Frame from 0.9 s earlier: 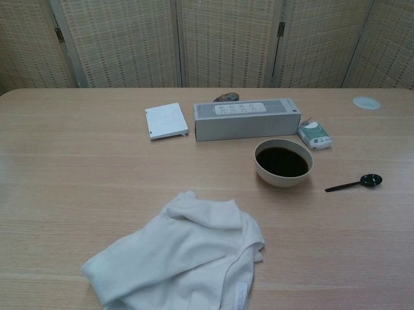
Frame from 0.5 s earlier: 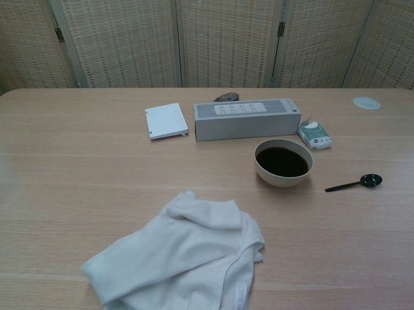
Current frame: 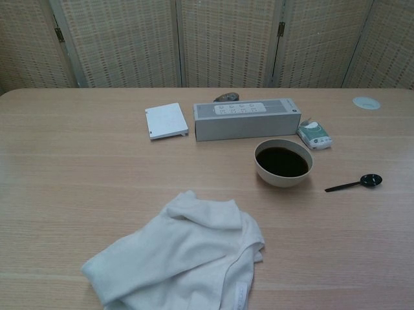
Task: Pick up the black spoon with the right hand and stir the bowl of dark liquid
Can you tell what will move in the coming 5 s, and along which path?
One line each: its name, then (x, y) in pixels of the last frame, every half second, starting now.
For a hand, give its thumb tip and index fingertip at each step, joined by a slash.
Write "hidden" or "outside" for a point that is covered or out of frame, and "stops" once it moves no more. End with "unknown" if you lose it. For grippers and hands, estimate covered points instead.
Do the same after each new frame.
black plastic spoon: (358, 183) (358, 183) (358, 183) (358, 183) (358, 183) (358, 183) (356, 182) (353, 167) (346, 141) (300, 139) (271, 143)
right robot hand: outside (400, 176)/(376, 147) (375, 183)/(359, 164) (356, 191)/(345, 179) (350, 192)/(341, 183) (346, 191)/(342, 187) (343, 189)/(340, 186) (341, 174)/(339, 172) (334, 143)/(331, 141) (293, 134)/(289, 133) (265, 135)/(261, 134)

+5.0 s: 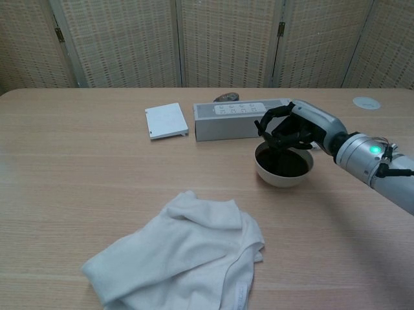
black plastic spoon: (271, 143) (263, 150) (279, 156) (270, 154) (270, 156) (283, 157) (270, 155) (277, 162) (277, 156) (263, 160) (278, 164)
right robot hand: (265, 135)/(261, 134) (256, 143)/(252, 141) (273, 149)/(270, 147) (261, 148)/(258, 146) (260, 150)/(256, 149) (273, 151)/(270, 148) (260, 149)/(257, 147) (266, 157)/(263, 155) (267, 150)/(264, 148) (252, 156)/(248, 154) (266, 160)/(263, 157)

